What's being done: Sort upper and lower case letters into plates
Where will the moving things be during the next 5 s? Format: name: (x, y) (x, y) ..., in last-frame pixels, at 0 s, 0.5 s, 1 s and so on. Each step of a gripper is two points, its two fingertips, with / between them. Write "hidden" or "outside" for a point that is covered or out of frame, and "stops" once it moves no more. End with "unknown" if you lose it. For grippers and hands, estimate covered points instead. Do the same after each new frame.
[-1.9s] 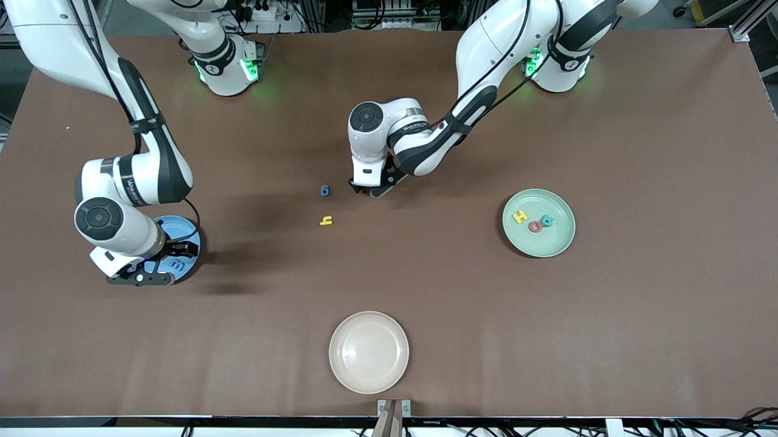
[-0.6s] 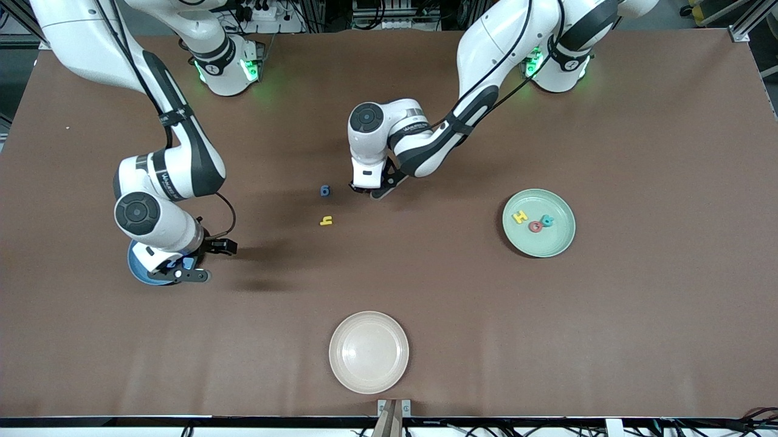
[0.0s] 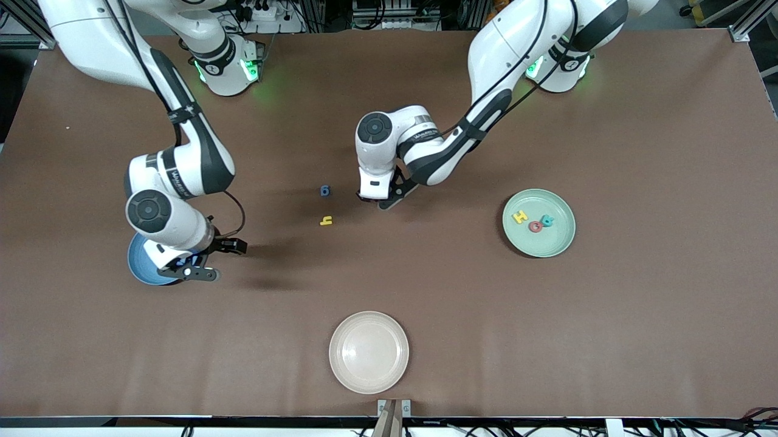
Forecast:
robot's left gripper: (375, 199)/(384, 192) (412, 211)/(422, 206) (473, 206)/(485, 203) (517, 208)/(530, 208) (535, 214)/(548, 216) (527, 212)/(554, 216) (522, 212)/(555, 216) (538, 211)/(577, 211) (604, 200)/(654, 202) (658, 192)/(710, 190) (672, 177)/(723, 173)
robot's right gripper: (206, 247)/(240, 251) (238, 240)/(271, 246) (271, 233)/(303, 238) (301, 217)/(333, 218) (315, 191)/(345, 190) (313, 185)/(342, 186) (313, 187)/(342, 187) (312, 187)/(340, 189) stops

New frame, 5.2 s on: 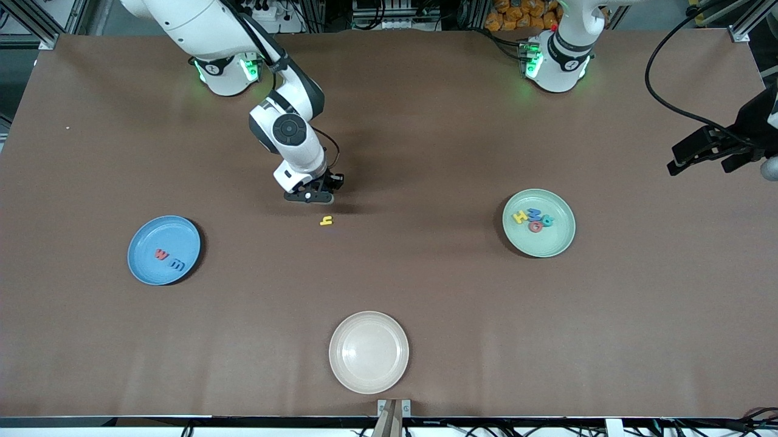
robot's left gripper: (673, 171)/(723, 168) (676, 166)/(726, 162) (685, 153)/(737, 149) (674, 149)/(726, 147) (669, 149)/(721, 145) (687, 149)/(748, 146) (680, 151)/(737, 150) (676, 151)/(733, 151) stops
robot's right gripper: (320, 190)/(332, 190) (317, 197)/(326, 198) (253, 233)/(262, 234) (170, 252)/(180, 253) (147, 255)/(173, 255) (185, 254)/(217, 259) (234, 243)/(261, 259) (269, 232)/(285, 258) (305, 223)/(312, 252) (327, 211)/(331, 240) (327, 208)/(328, 237)

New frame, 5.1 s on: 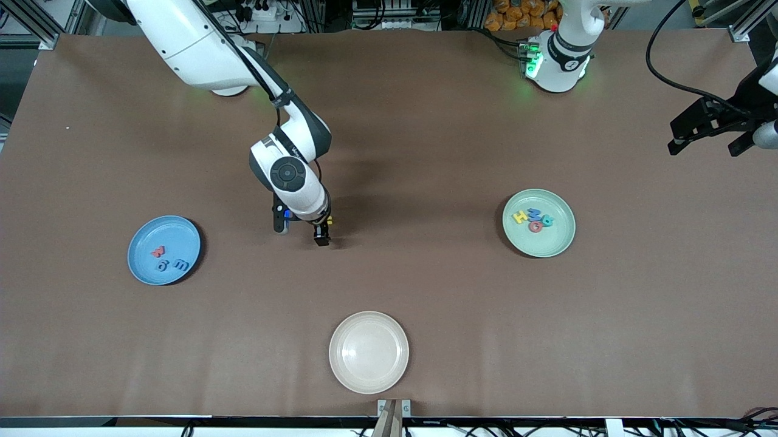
robot's right gripper: (325, 209)/(327, 238) (326, 212)/(328, 240) (325, 208)/(327, 237) (325, 208)/(328, 236) (329, 219)/(330, 228) (324, 224)/(325, 232) (273, 242)/(275, 250) (222, 242)/(226, 250) (165, 238)/(171, 244) (132, 233)/(144, 241) (120, 231)/(148, 249)

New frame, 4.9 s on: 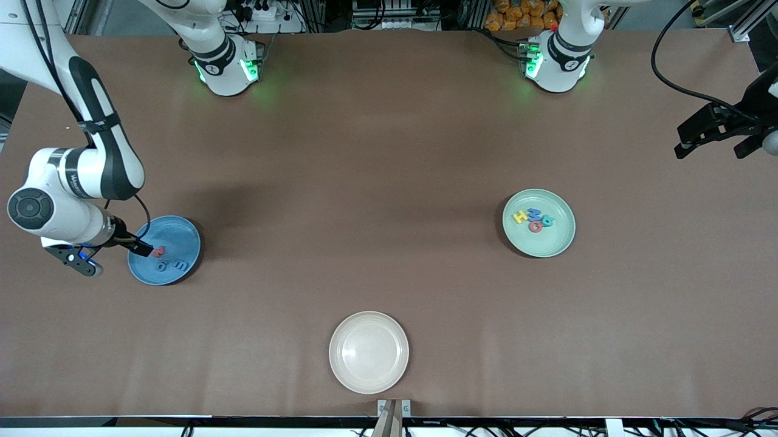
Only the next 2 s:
robot's right gripper: (122, 231)/(149, 248) (125, 226)/(158, 240) (106, 207)/(145, 216) (48, 197)/(98, 200) (36, 156)/(94, 154)

